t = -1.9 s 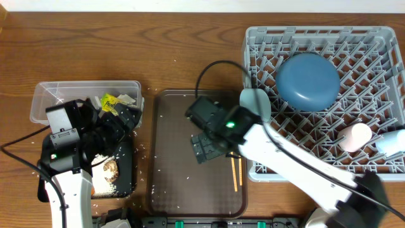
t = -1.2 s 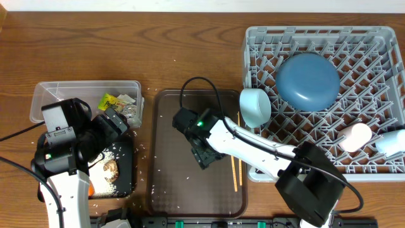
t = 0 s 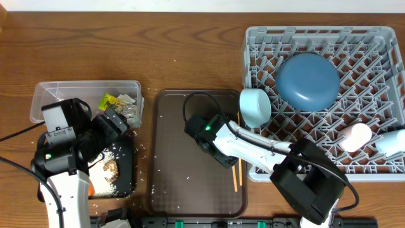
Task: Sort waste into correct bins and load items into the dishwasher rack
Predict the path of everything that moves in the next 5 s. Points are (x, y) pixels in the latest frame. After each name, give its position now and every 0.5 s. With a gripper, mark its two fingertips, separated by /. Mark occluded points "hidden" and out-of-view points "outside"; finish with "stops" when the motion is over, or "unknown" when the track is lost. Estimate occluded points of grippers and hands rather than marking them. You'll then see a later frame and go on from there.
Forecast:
wooden chopstick: (232, 154) (219, 155) (206, 156) (195, 157) (187, 157) stops
robot's right gripper: (235, 154)/(241, 147) (238, 157)/(245, 146) (216, 157)/(224, 144) (228, 157)/(237, 142) (232, 151)/(237, 141) (233, 155)/(238, 145) (238, 158)/(241, 150) (231, 158)/(236, 147) (235, 163)/(240, 151) (236, 162)/(241, 148) (233, 163)/(237, 150)

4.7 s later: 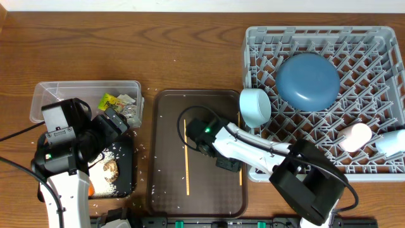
robot's right gripper: (238, 163)/(242, 150) (220, 162)/(225, 150) (223, 162)/(233, 152) (230, 159)/(244, 153) (226, 159)/(240, 153) (218, 158)/(231, 151) (225, 159)/(241, 153) (221, 156)/(239, 152) (220, 156)/(239, 153) (217, 155)/(235, 151) (221, 160)/(241, 156)

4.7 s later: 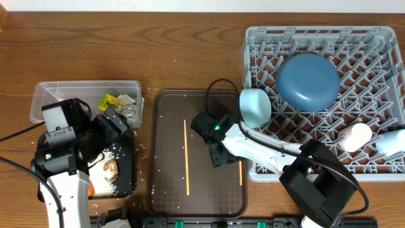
wooden chopstick: (240, 149) (240, 149) (240, 149) (230, 144) (219, 139) (218, 136) (215, 129) (212, 123) (262, 101) (278, 105) (274, 115)
robot's right gripper: (221, 159)/(240, 155) (217, 158)/(239, 155) (218, 158)/(240, 157) (207, 150)/(230, 149) (210, 157)/(214, 154) (215, 150)/(228, 146) (221, 145)/(221, 145) (216, 133)/(216, 133) (265, 109)/(265, 109) (281, 111)/(281, 111) (270, 116)/(286, 116)

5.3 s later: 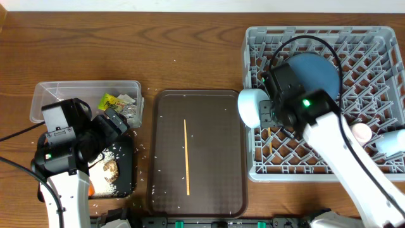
wooden chopstick: (187, 157) (187, 157) (189, 157) (193, 158) (205, 134) (262, 114) (274, 118) (272, 122) (273, 125) stops
robot's right gripper: (261, 113)/(278, 112) (215, 127)/(229, 121) (187, 151)/(199, 148) (192, 157)/(192, 157) (202, 142)/(202, 142) (274, 107)/(274, 107) (277, 116)/(283, 115) (256, 111)/(287, 108) (268, 118)/(304, 112) (274, 124)/(313, 107) (271, 139)/(304, 122)

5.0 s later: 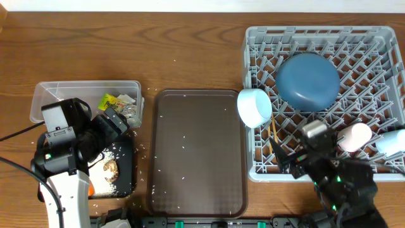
robot's left gripper: (100, 138)/(124, 117) (100, 138)/(124, 117) (100, 138)/(124, 117) (100, 138)/(124, 117) (104, 117)/(130, 103) (108, 99)/(146, 107) (103, 114)/(144, 125) (114, 122)/(151, 132) (123, 123)/(157, 132) stops
robot's right gripper: (271, 140)/(305, 124) (281, 144)/(314, 134) (280, 136)/(313, 126) stops

